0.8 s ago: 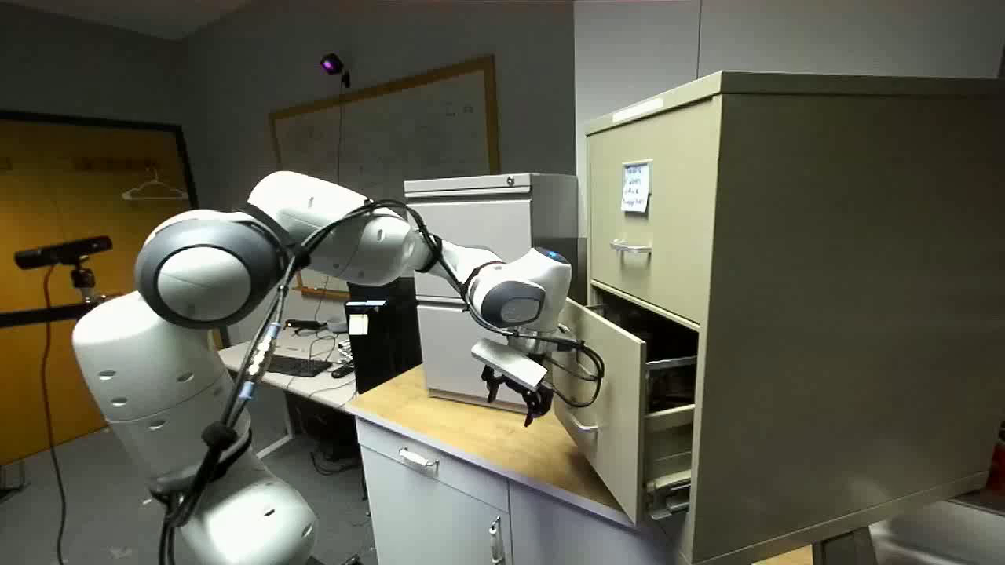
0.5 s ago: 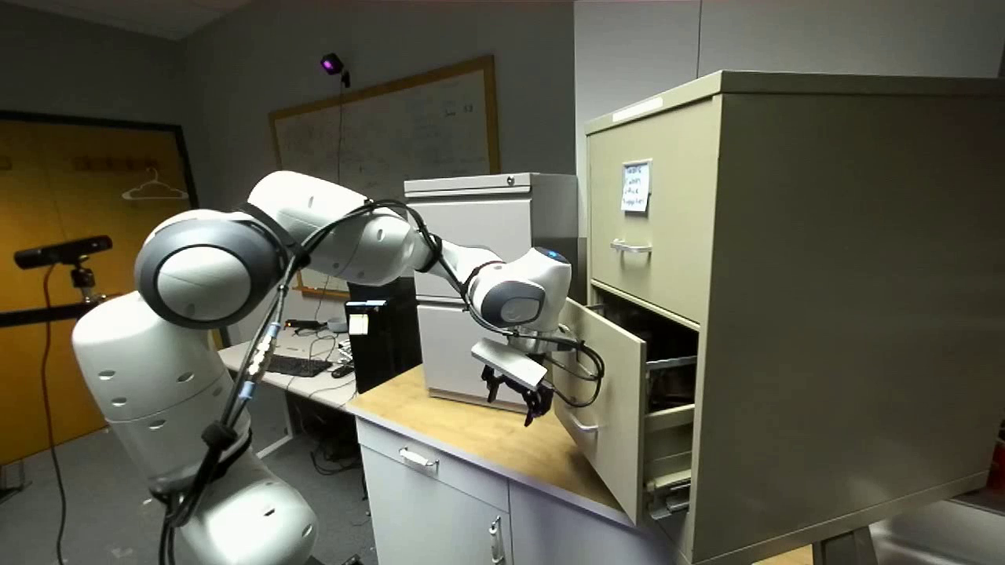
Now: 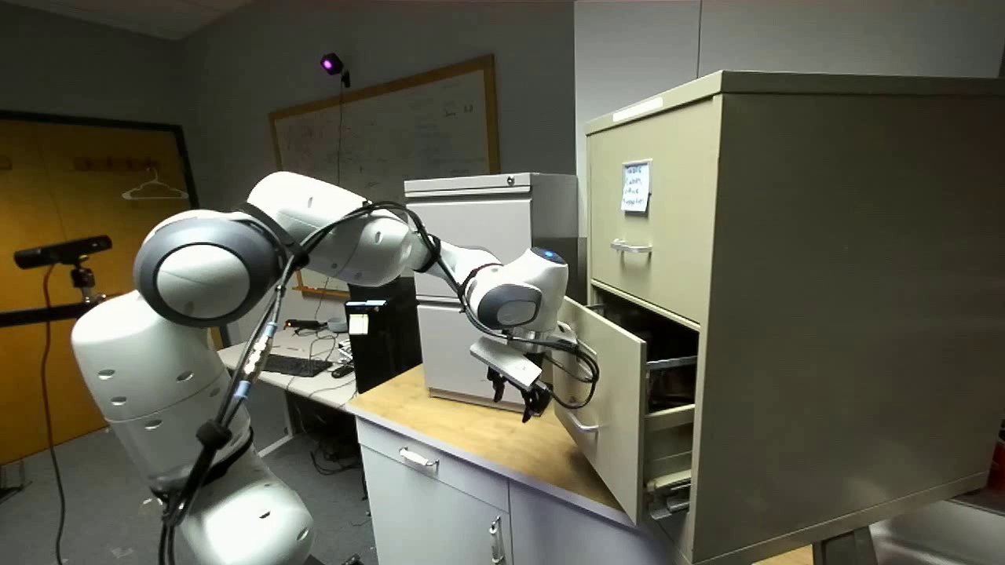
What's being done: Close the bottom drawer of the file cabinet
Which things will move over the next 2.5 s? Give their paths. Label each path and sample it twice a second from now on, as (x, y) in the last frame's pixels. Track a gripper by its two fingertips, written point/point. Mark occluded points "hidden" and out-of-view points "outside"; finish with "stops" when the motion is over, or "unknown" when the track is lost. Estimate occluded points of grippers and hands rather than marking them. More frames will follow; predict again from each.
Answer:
beige file cabinet drawer: (617, 405) (617, 405) (617, 405) (625, 401) (638, 395) (645, 392)
black two-finger gripper: (496, 400)/(525, 422) (515, 378)/(532, 391) (534, 367)/(550, 376) (554, 365)/(571, 372) (575, 370)/(594, 374) (586, 372)/(606, 375)

